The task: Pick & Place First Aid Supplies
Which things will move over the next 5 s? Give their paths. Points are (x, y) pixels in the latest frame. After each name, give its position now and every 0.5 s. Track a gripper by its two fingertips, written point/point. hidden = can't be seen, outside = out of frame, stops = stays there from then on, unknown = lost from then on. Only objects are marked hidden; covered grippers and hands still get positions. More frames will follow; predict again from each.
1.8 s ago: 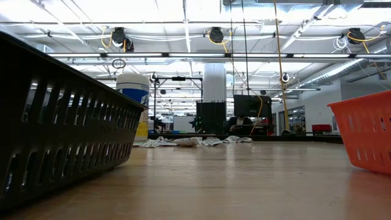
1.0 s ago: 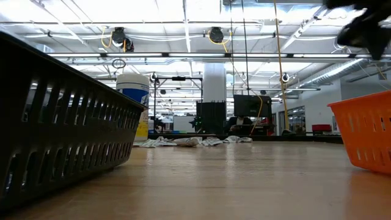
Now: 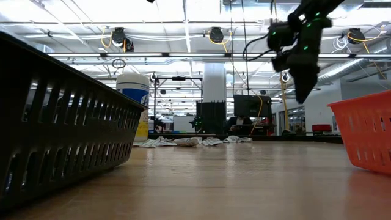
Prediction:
white first aid packet: (244, 140) (244, 140) (244, 140) (244, 137) (245, 133) (246, 128) (258, 99) (231, 34) hidden hidden hidden
orange plastic basket: (367, 131) (367, 131) (367, 131) (369, 131) (373, 130) (377, 130) stops
robot's right gripper: (296, 98)/(299, 100) (245, 102)/(248, 103) (244, 122)/(248, 122) (244, 134)/(247, 134) (245, 134)/(246, 134) (247, 124)/(247, 124) (262, 95)/(262, 95) (233, 36)/(233, 36) outside outside outside

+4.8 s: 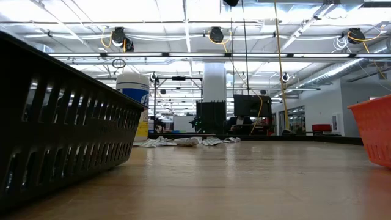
white first aid packet: hidden hidden hidden hidden (81, 29) (70, 26) (56, 51) hidden (46, 159) stops
robot's left gripper: outside outside outside outside (107, 30)/(107, 30) (95, 42)/(96, 41) (80, 63)/(80, 62) (73, 82)/(79, 72) (143, 39)/(156, 17) (170, 3)/outside outside
robot's right gripper: outside outside outside outside outside outside outside outside outside (237, 4)/(233, 23) (229, 77)/(237, 84)

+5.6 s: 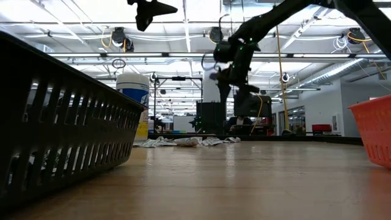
white first aid packet: (232, 139) (232, 139) (233, 139) (237, 126) (241, 76) hidden hidden hidden hidden hidden (119, 54)
robot's left gripper: (178, 9)/outside (178, 7)/outside (178, 6)/outside (177, 6)/outside (178, 8)/outside outside outside outside outside (165, 14)/(165, 14) (120, 52)/(120, 52)
robot's right gripper: (222, 104)/(234, 107) (228, 132)/(241, 132) (231, 139)/(239, 139) (239, 136)/(240, 136) (247, 76)/(247, 76) (220, 20)/(220, 20) outside outside outside outside outside

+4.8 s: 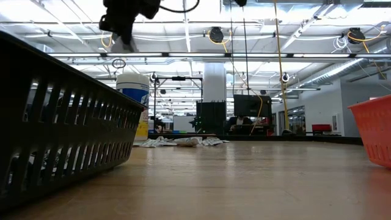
white first aid packet: (124, 45) (107, 46) (77, 50) (58, 81) (49, 122) (43, 155) stops
robot's left gripper: (128, 45)/(128, 45) (118, 51)/(118, 51) (73, 29)/(73, 29) (47, 104)/(47, 104) (62, 97)/(66, 84) (163, 5)/outside outside outside (169, 1)/outside (167, 9)/outside (167, 9)/outside
robot's right gripper: outside outside outside outside outside outside outside outside (211, 22)/(215, 33) (214, 69)/(221, 75) (207, 85)/(218, 89)

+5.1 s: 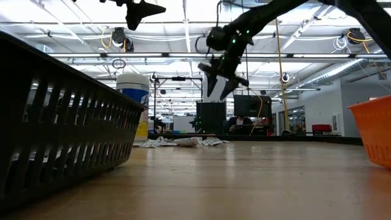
white first aid packet: (221, 141) (221, 141) (222, 141) (225, 139) (221, 81) (215, 18) hidden hidden hidden hidden hidden
robot's left gripper: (167, 9)/outside (167, 9)/outside (166, 11)/outside (166, 11)/outside (167, 8)/outside (168, 2)/outside outside outside outside outside (155, 11)/(155, 11)
robot's right gripper: (209, 94)/(221, 97) (218, 128)/(231, 129) (222, 139)/(231, 140) (226, 136)/(226, 136) (221, 75)/(221, 75) (214, 17)/(214, 17) outside outside outside outside outside

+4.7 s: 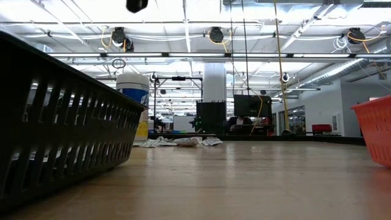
white first aid packet: hidden hidden (108, 29) (73, 66) (53, 116) (37, 156) stops
robot's left gripper: outside (143, 22)/(143, 22) (95, 16)/(95, 16) (41, 68)/(41, 68) (56, 65)/(50, 41) outside outside outside outside outside (153, 9)/outside
robot's right gripper: outside outside outside outside outside outside outside (261, 6)/(254, 29) (285, 28)/(278, 45) (289, 49)/(288, 60) (294, 68)/(298, 76)

